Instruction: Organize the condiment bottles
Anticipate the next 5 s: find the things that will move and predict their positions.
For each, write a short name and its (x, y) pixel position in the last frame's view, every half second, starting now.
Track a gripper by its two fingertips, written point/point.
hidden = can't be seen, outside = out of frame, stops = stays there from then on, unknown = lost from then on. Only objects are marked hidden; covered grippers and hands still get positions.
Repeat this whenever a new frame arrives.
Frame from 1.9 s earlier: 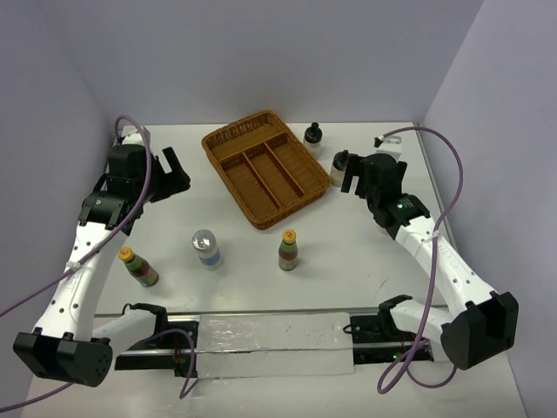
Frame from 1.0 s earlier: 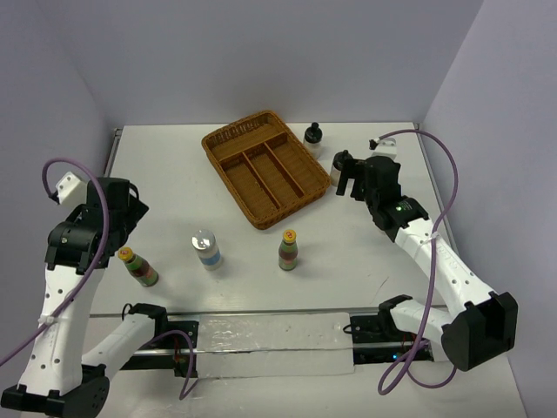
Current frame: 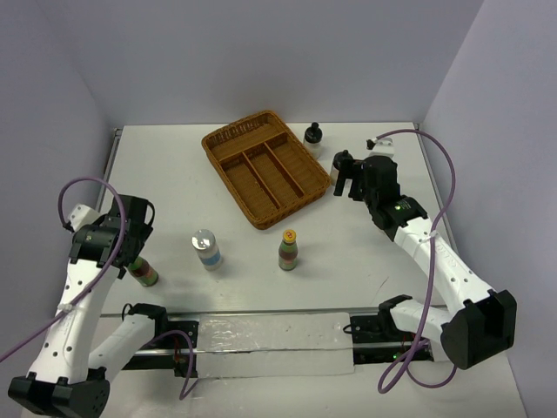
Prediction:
yellow-capped sauce bottle: (139, 267) (139, 267) (139, 267) (139, 267) (139, 267) (139, 267) (139, 267) (138, 266) (142, 247) (159, 184) (189, 134)
robot's left gripper: (119, 265)/(138, 237) (123, 267)/(140, 239) (125, 267)/(140, 240) (129, 271)/(141, 245) (131, 269)/(139, 248) (126, 271)/(137, 245) (126, 268)/(135, 248) (126, 265)/(132, 252) (128, 245)/(137, 234) (145, 169)/(157, 162) (181, 113)/(192, 108)

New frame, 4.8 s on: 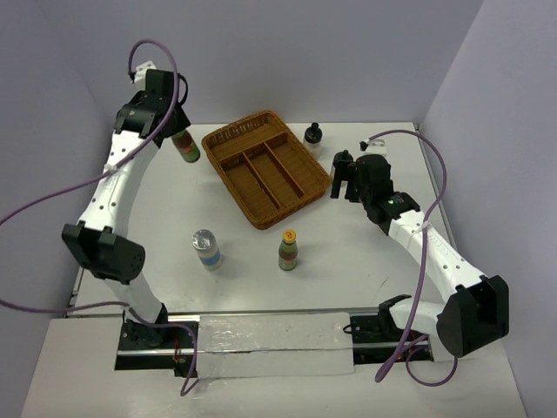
yellow-capped sauce bottle: (181, 139) (205, 123) (224, 125) (230, 131) (251, 124) (252, 125) (252, 125) (252, 125) hidden (252, 125) (252, 125)
robot's left gripper: (168, 129)/(180, 123) (192, 109)/(203, 105) (212, 111)/(223, 108) (220, 118)/(231, 116) (241, 112)/(252, 111) (244, 111)/(254, 110) (240, 115)/(264, 111) (230, 88)/(258, 82) (250, 131)/(284, 131) (274, 218)/(307, 224) (270, 237)/(302, 242)
robot's right gripper: (335, 185)/(365, 187) (334, 186)/(364, 188) (334, 186)/(364, 189) (334, 187)/(363, 190) (334, 188)/(363, 190) (334, 188)/(363, 191) (334, 188)/(363, 191) (336, 188)/(366, 191) (342, 185)/(373, 188) (343, 191)/(374, 194) (342, 191)/(372, 194)

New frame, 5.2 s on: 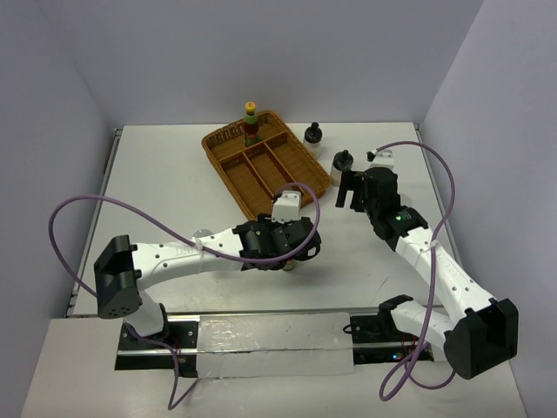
yellow-capped sauce bottle: (288, 251) (288, 251) (287, 251) (285, 250) (281, 230) (258, 167) (236, 133) (230, 129) (231, 132) stops
robot's left gripper: (273, 241)/(300, 244) (275, 241)/(300, 244) (280, 236)/(301, 238) (281, 236)/(294, 238) (277, 219)/(290, 221) (245, 141)/(259, 141) (226, 106)/(238, 105) (220, 106)/(232, 105) (221, 113)/(232, 111) (222, 120)/(232, 118) (216, 122)/(241, 116)

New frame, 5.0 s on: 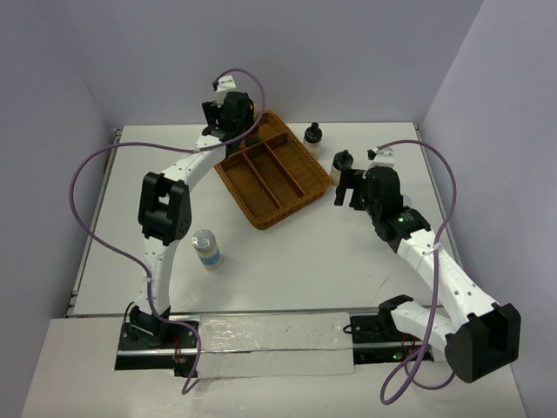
blue-label shaker with silver lid: (207, 249) (207, 249) (207, 249) (207, 249) (207, 249) (207, 249) (205, 250) (213, 182) (238, 150) (239, 161) (240, 167)
robot's left gripper: (216, 122)/(241, 116) (204, 101)/(232, 91) (206, 171)/(238, 160) (185, 228)/(215, 214) (190, 245)/(219, 230) (189, 253)/(216, 239) (192, 249)/(211, 239) (201, 173)/(224, 165) (227, 145)/(248, 141) (226, 150)/(246, 146) (230, 164)/(248, 160)

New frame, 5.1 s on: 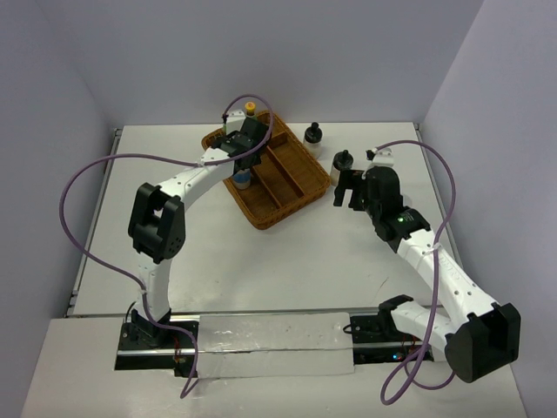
blue-label shaker with silver lid: (393, 215) (393, 215) (393, 215) (393, 216) (381, 206) (327, 175) (268, 188) (260, 191) stops
robot's left gripper: (230, 164)/(248, 160) (224, 161)/(251, 154) (198, 135)/(228, 122) (177, 134)/(208, 117) (177, 139)/(208, 123) (153, 151)/(183, 130) (128, 158)/(156, 132) (133, 163)/(162, 139) stops
robot's right gripper: (336, 190)/(366, 192) (371, 183)/(403, 191) (390, 184)/(420, 196) (390, 199)/(412, 208) (391, 198)/(411, 207) (312, 154)/(334, 153) (258, 179)/(279, 173) (250, 178)/(270, 173) (245, 184)/(265, 178) (239, 176)/(267, 169) (276, 120)/(309, 121)

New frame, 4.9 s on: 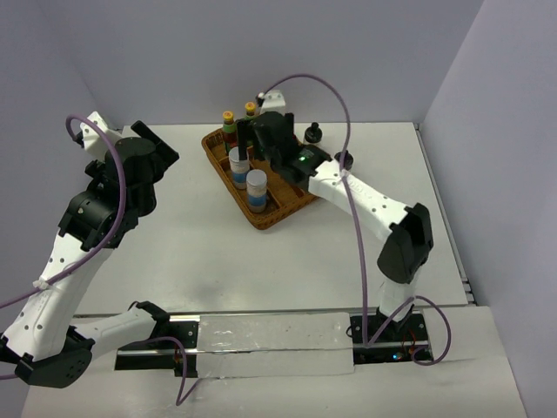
black-capped bottle of pale powder: (341, 169) (341, 169) (341, 169) (341, 169) (341, 167) (335, 154) (279, 141) (277, 163) (275, 169) stops
robot's left gripper: (133, 168)/(162, 143) (140, 166)/(169, 143) (141, 166)/(171, 143) (143, 165)/(173, 144) (143, 164)/(173, 142) (143, 166)/(174, 144) (140, 173)/(170, 151) (138, 176)/(167, 153) (138, 177)/(167, 154) (136, 178)/(164, 154) (134, 181)/(163, 157)
robot's right gripper: (244, 143)/(276, 138) (334, 145)/(364, 150) (332, 160)/(360, 164) (331, 157)/(356, 161) (334, 159)/(353, 161) (340, 138)/(361, 142) (277, 125)/(298, 124) (267, 152)/(287, 149) (265, 165)/(284, 163) (263, 158)/(289, 154) (288, 104)/(317, 107)

